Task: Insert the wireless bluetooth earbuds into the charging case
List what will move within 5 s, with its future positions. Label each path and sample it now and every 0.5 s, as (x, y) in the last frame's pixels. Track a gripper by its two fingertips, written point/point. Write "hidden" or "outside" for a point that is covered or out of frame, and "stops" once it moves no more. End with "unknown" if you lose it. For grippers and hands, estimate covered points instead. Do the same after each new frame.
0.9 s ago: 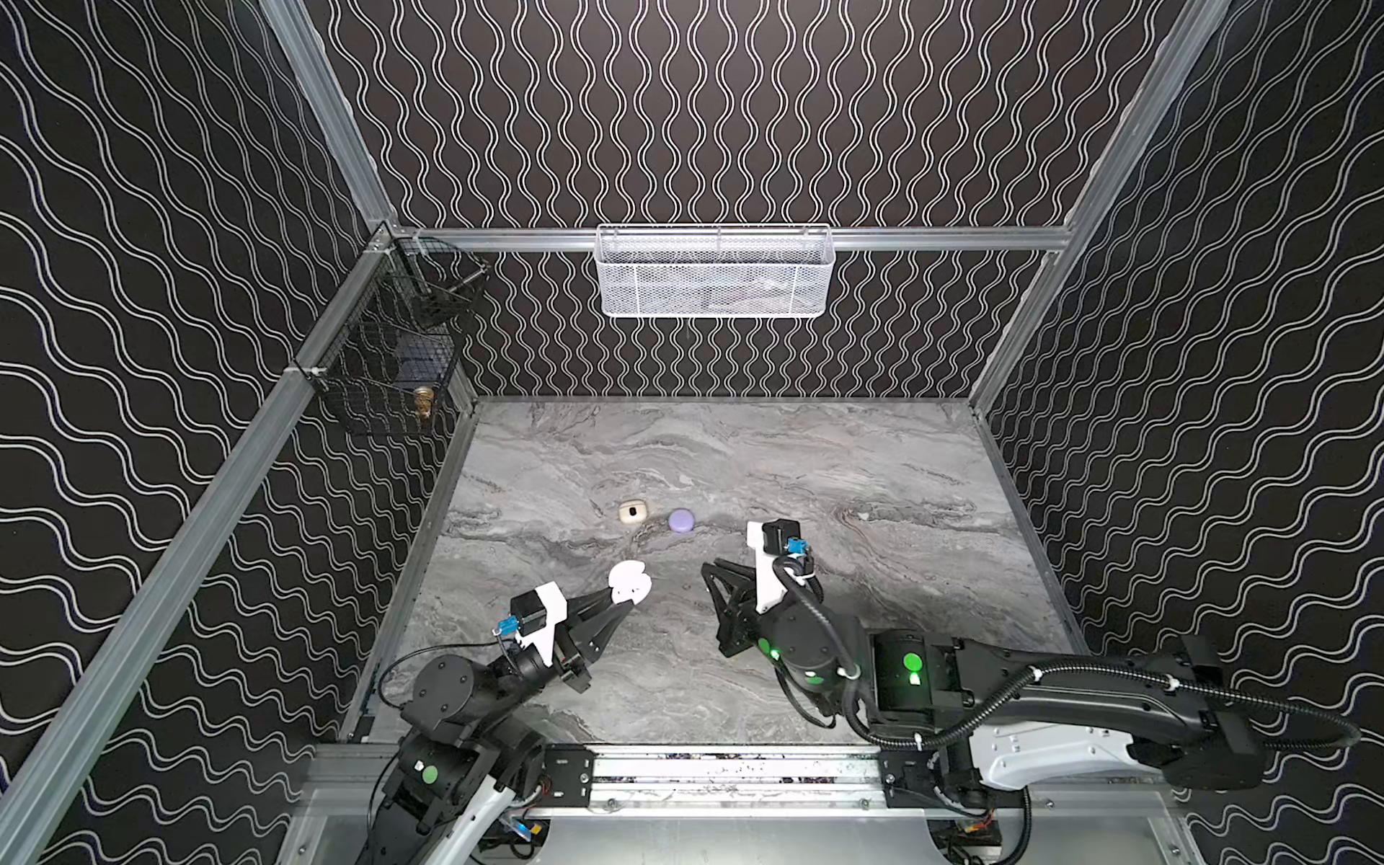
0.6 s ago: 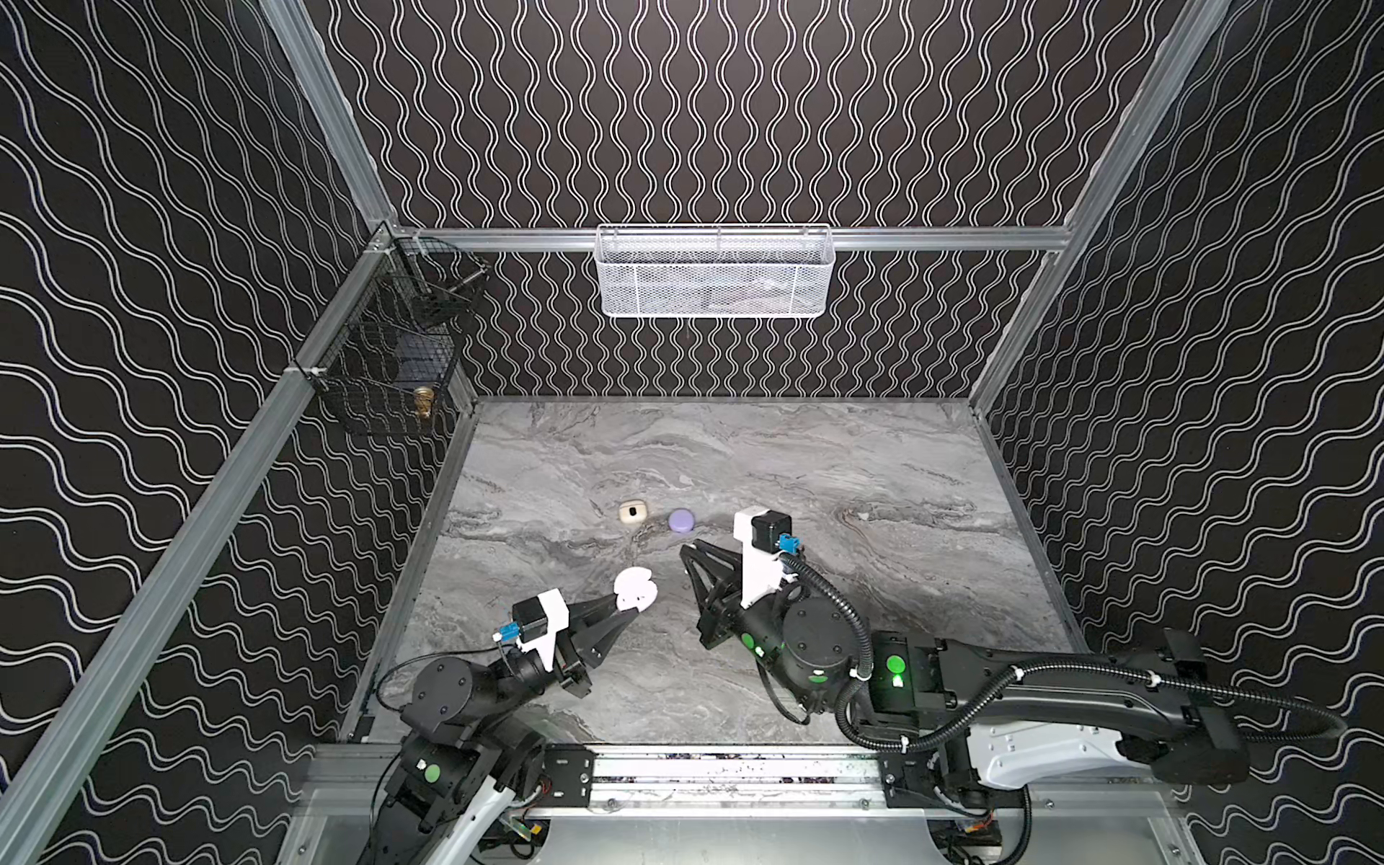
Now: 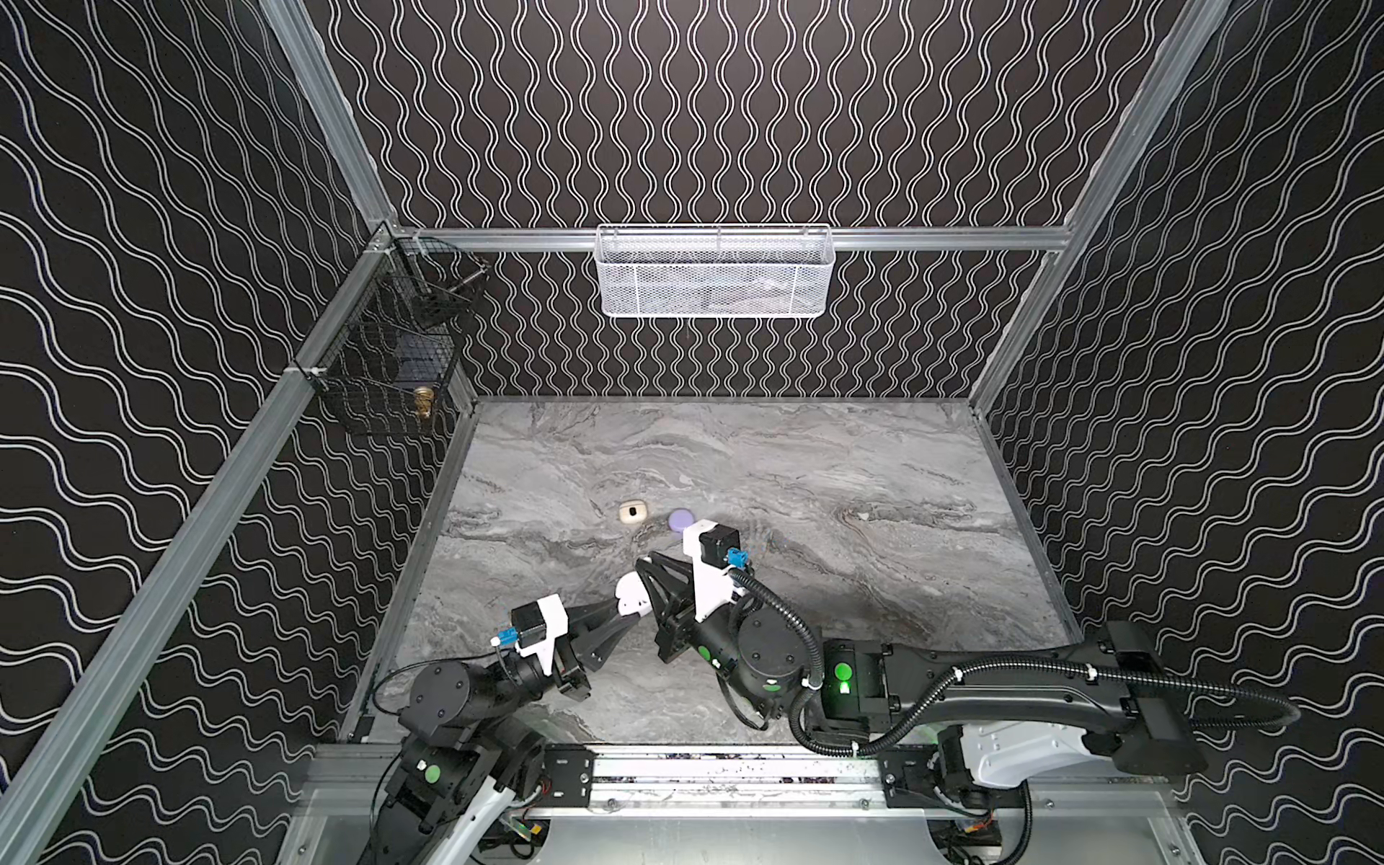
white earbud charging case: (636, 590) (635, 590) (634, 590) (634, 590) (635, 592) (638, 596) (638, 598) (638, 602) (644, 593) (669, 555) (726, 545)
robot's left gripper: (630, 603)/(635, 613) (629, 602)/(634, 611) (629, 601)/(634, 610) (629, 601)/(634, 610) (630, 603)/(634, 612) (631, 606)/(636, 615) (631, 608)/(636, 618) (631, 607)/(635, 617) (634, 601)/(639, 611) (664, 554)/(670, 557) (723, 545)/(728, 546)
robot's right gripper: (642, 561)/(650, 556) (641, 573)/(649, 568) (639, 578)/(647, 573) (635, 586)/(656, 574) (669, 562)/(695, 548) (638, 541)/(655, 531) (630, 561)/(643, 547) (643, 573)/(653, 558) (646, 581)/(656, 564) (755, 536)/(808, 525) (851, 540)/(912, 560)

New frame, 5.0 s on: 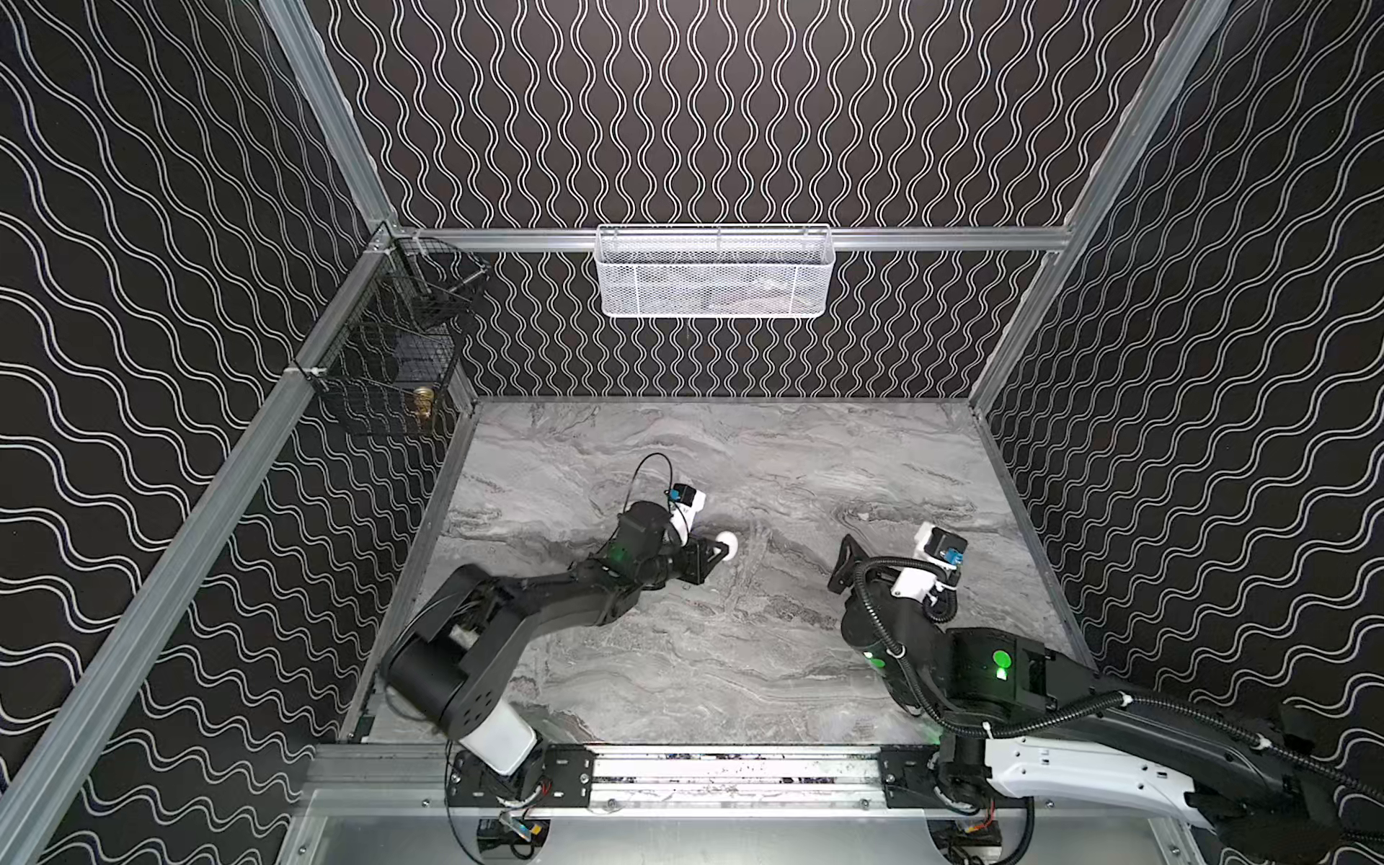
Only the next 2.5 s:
robot's left gripper: (721, 546)/(726, 547) (741, 544)/(747, 545) (716, 524)/(754, 531) (550, 504)/(605, 498) (518, 532)/(571, 528) (525, 545)/(576, 545)
robot's right gripper: (847, 538)/(909, 557) (854, 540)/(916, 558) (833, 505)/(890, 517) (898, 494)/(956, 508) (909, 523)/(966, 536) (910, 511)/(965, 522)

